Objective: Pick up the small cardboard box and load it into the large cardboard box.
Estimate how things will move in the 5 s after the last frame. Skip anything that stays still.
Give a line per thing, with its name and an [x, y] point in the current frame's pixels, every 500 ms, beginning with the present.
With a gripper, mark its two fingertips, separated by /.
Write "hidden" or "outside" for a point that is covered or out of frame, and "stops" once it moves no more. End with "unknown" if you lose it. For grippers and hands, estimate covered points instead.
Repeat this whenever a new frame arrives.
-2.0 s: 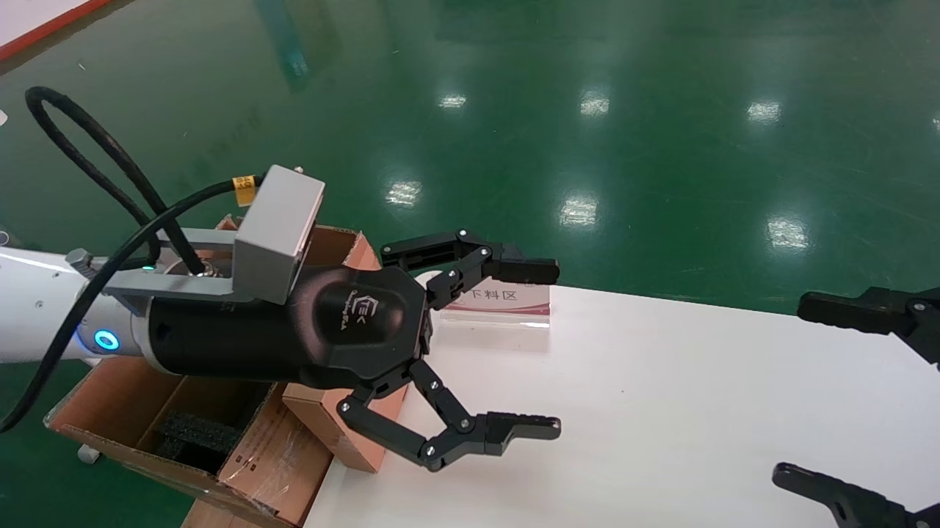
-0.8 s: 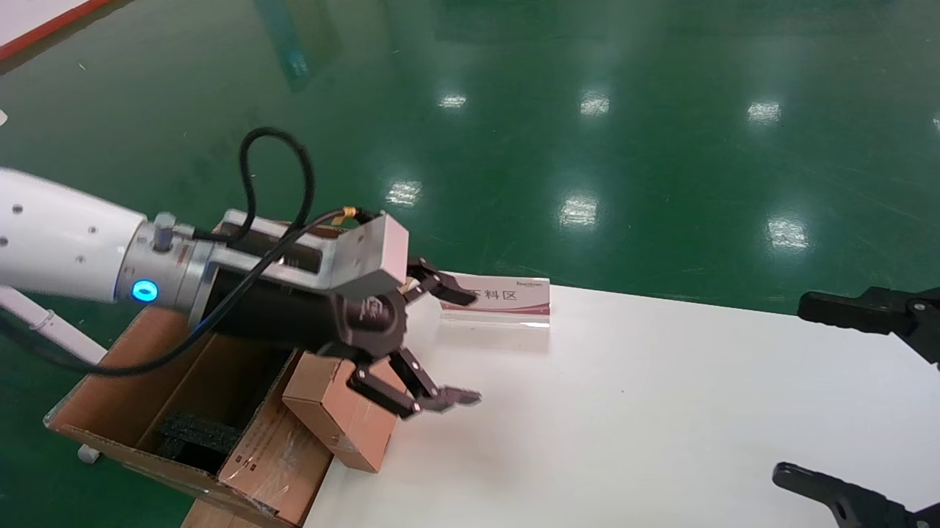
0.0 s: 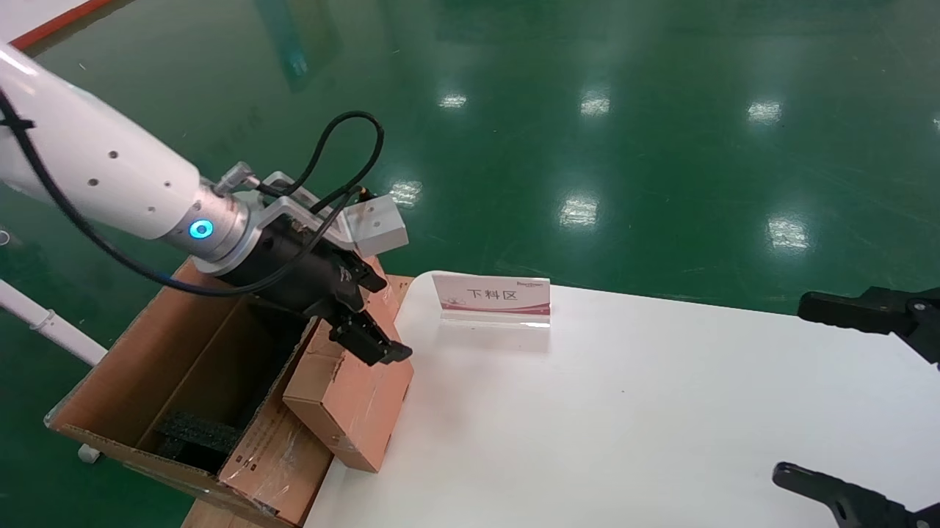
small cardboard box: [350, 377] [350, 377] [350, 377] [350, 377] [350, 377] [350, 377] [350, 377] [350, 376] [350, 371] [350, 362] [357, 326]
robot's left gripper: [411, 351]/[398, 295] [392, 326]/[370, 276] [369, 333]/[345, 285] [357, 352]/[333, 304] [357, 370]/[332, 323] [359, 371]/[333, 326] [358, 372]/[333, 327] [358, 370]/[336, 331] [355, 363]/[343, 341] [352, 357]/[348, 349] [361, 308]/[358, 303]
robot's right gripper: [784, 481]/[800, 304] [784, 481]/[800, 304] [784, 481]/[800, 304] [784, 481]/[800, 304] [784, 481]/[800, 304] [784, 481]/[801, 304] [784, 481]/[800, 304] [779, 473]/[795, 307] [761, 439]/[774, 325] [752, 409]/[760, 345] [757, 428]/[769, 331]

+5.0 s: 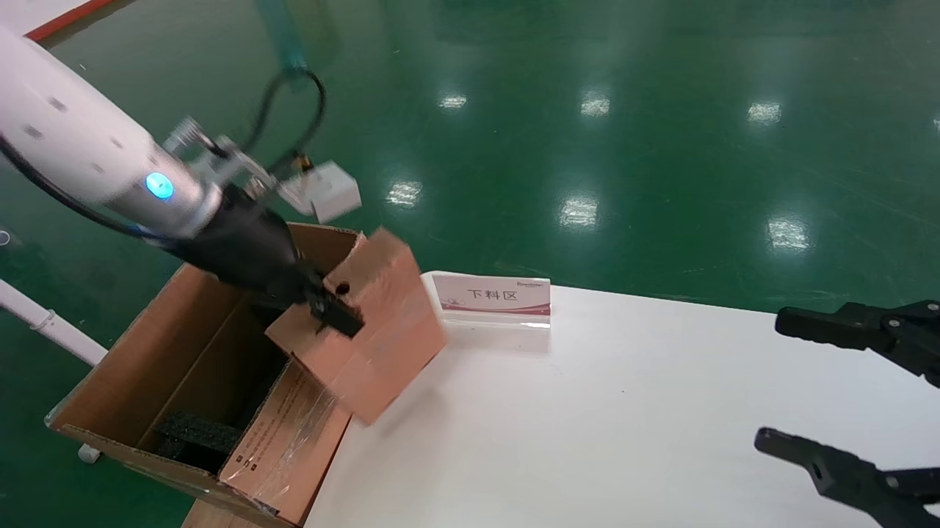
small cardboard box: [357, 326] [313, 170] [226, 170] [175, 241] [175, 270] [175, 300] [175, 330] [166, 331] [171, 329] [176, 326] [178, 334]
robot's left gripper: [361, 308]/[358, 303] [309, 170]/[305, 167] [228, 161]/[225, 158] [187, 219]/[183, 216] [177, 263]/[173, 261] [180, 284]/[176, 282] [174, 301]/[171, 299] [165, 304]/[161, 302] [167, 296]/[163, 294] [170, 299]/[166, 297] [174, 304]/[170, 303]
robot's right gripper: [757, 428]/[769, 331] [773, 464]/[789, 311] [784, 480]/[800, 304] stops

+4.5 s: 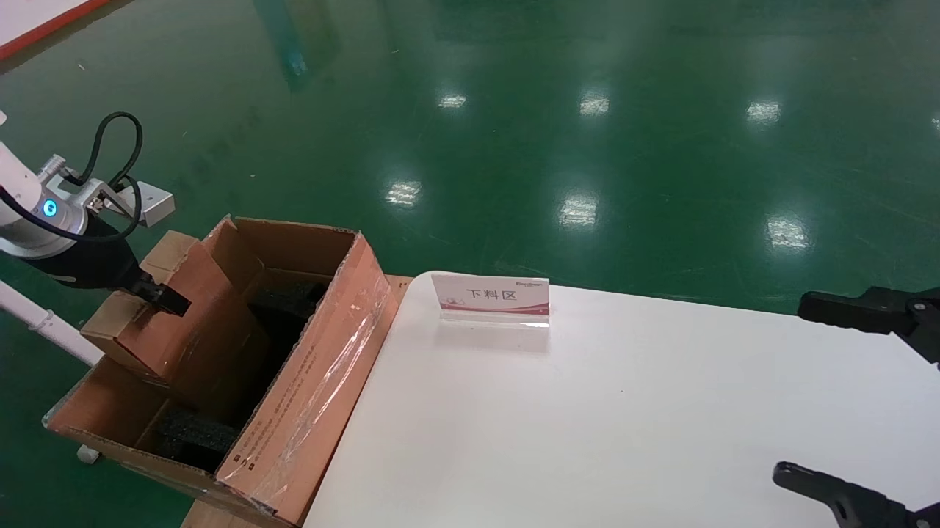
small cardboard box: [176, 326] [178, 334] [180, 341] [179, 345] [204, 359] [230, 379] [256, 402] stops
robot's left gripper: [170, 299]/[166, 297] [174, 304]/[170, 303] [175, 317]/[172, 315] [173, 322]/[168, 319] [178, 324]/[161, 315] [202, 314]/[168, 293] [266, 272]/[226, 246] [308, 256]/[272, 227] [374, 282]/[347, 243] [450, 325]/[434, 269] [512, 373]/[505, 290]

